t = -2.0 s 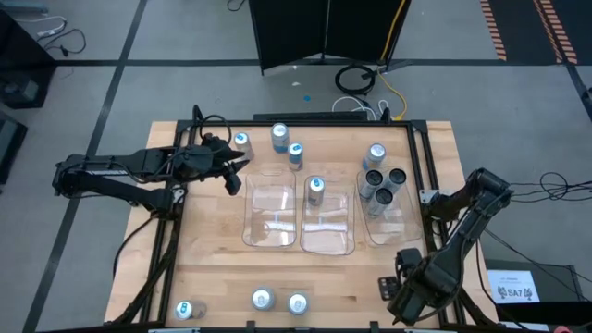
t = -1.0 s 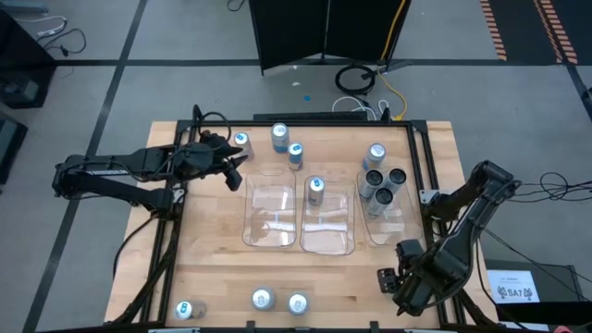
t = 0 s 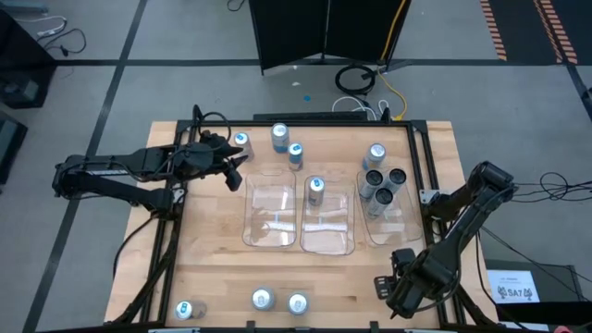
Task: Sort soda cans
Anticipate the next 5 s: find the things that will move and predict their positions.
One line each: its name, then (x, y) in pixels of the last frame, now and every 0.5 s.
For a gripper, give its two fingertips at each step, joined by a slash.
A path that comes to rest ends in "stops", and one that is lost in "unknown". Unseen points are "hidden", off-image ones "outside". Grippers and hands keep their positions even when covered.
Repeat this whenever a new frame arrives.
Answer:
silver can with black top: hidden (398, 252) (396, 234) (395, 216) (393, 203) stops
robot's right gripper: (395, 293)/(412, 291) (403, 254)/(419, 252) (407, 217)/(421, 215) (408, 208)/(422, 206) (401, 199)/(416, 197) (393, 200)/(410, 196) (391, 201)/(409, 197) (391, 194)/(410, 190) (386, 173)/(404, 171) (387, 167)/(406, 164) (388, 161)/(406, 158)

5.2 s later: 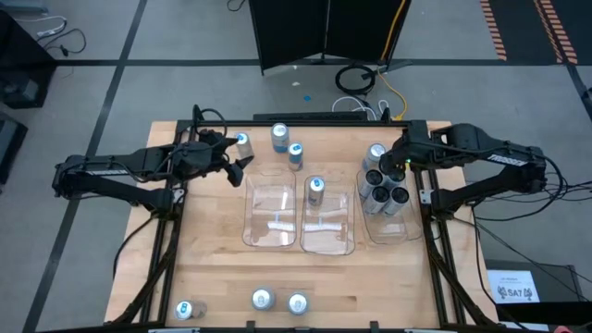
slim blue and silver can: (295, 156) (295, 156) (295, 156) (295, 156) (295, 156) (295, 156) (295, 156) (295, 156) (293, 156) (308, 149) (324, 158)
robot's left gripper: (239, 140)/(254, 156) (266, 134)/(278, 152) (324, 110)/(332, 132) (302, 126)/(311, 144) (292, 141)/(304, 155) (291, 146)/(303, 159) (289, 137)/(302, 151) (289, 144)/(301, 157) (288, 148)/(296, 157) (292, 140)/(301, 149) (320, 148)/(325, 161)
robot's right gripper: (388, 162)/(406, 158) (389, 154)/(408, 150) stops

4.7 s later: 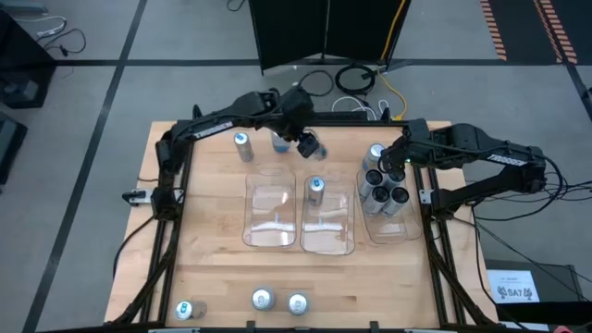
slim blue and silver can: (314, 146) (330, 166) (336, 178) (336, 184) (336, 190) stops
robot's left gripper: (305, 136)/(314, 145) (326, 159)/(330, 173) (328, 176)/(330, 191) (328, 183)/(330, 197) (327, 182)/(329, 196) (329, 181)/(333, 195) (328, 177)/(334, 195) (304, 134)/(312, 152) (274, 128)/(287, 139) (269, 121)/(283, 128) (270, 125)/(284, 130)
robot's right gripper: (389, 151)/(408, 146) (389, 151)/(408, 146) (389, 153)/(407, 147) (389, 153)/(407, 147) (389, 153)/(407, 147) (389, 153)/(407, 147) (389, 153)/(407, 147) (388, 152)/(406, 147) (381, 152)/(400, 147) (376, 155)/(394, 148) (375, 155)/(394, 149)

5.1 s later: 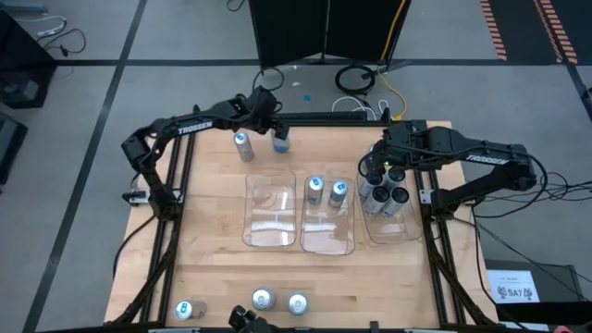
wide blue and silver can: (280, 138) (282, 138) (283, 138) (282, 139) (282, 139) (283, 139) (279, 134) (270, 166) (262, 191) stops
robot's left gripper: (271, 125)/(285, 130) (275, 129)/(289, 137) (276, 130)/(289, 138) (276, 130)/(290, 138) (274, 131)/(290, 141) (275, 131)/(288, 138) (272, 127)/(283, 134) (255, 153)/(267, 163) (249, 183)/(262, 193) stops

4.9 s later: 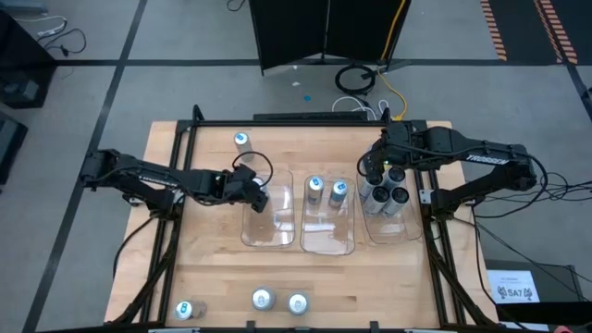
wide blue and silver can: (259, 191) (260, 192) (267, 202) (270, 206) (271, 205) (275, 202) stops
robot's left gripper: (250, 183)/(265, 193) (252, 184)/(268, 197) (233, 164)/(250, 178) (214, 155)/(228, 173) (223, 170)/(224, 194) (228, 177)/(228, 200) stops
robot's right gripper: (372, 155)/(390, 148) (372, 155)/(390, 149) (362, 152)/(380, 147) (352, 153)/(369, 149) (350, 150)/(367, 147) (366, 146)/(383, 143) (369, 146)/(386, 142) (371, 139)/(387, 136) (377, 136)/(393, 131) (373, 140)/(395, 133) (368, 154)/(389, 148)

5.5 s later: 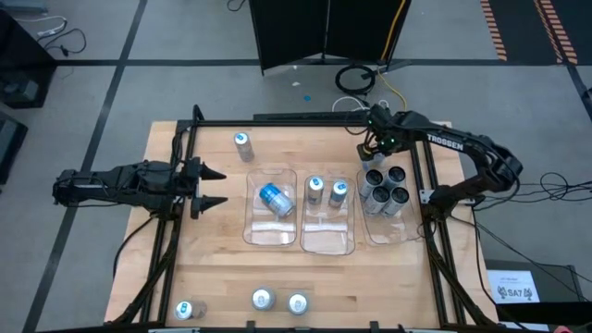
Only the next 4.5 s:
wide blue and silver can: (373, 157) (362, 154) (328, 140) (302, 144) (300, 153) stops
robot's right gripper: (366, 156)/(383, 151) (355, 147)/(369, 145) (319, 133)/(334, 127) (293, 145)/(305, 137) (290, 154)/(305, 143) (289, 154)/(304, 143) (296, 143)/(312, 131) (297, 148)/(313, 135) (290, 185)/(302, 166) (275, 215)/(284, 193)

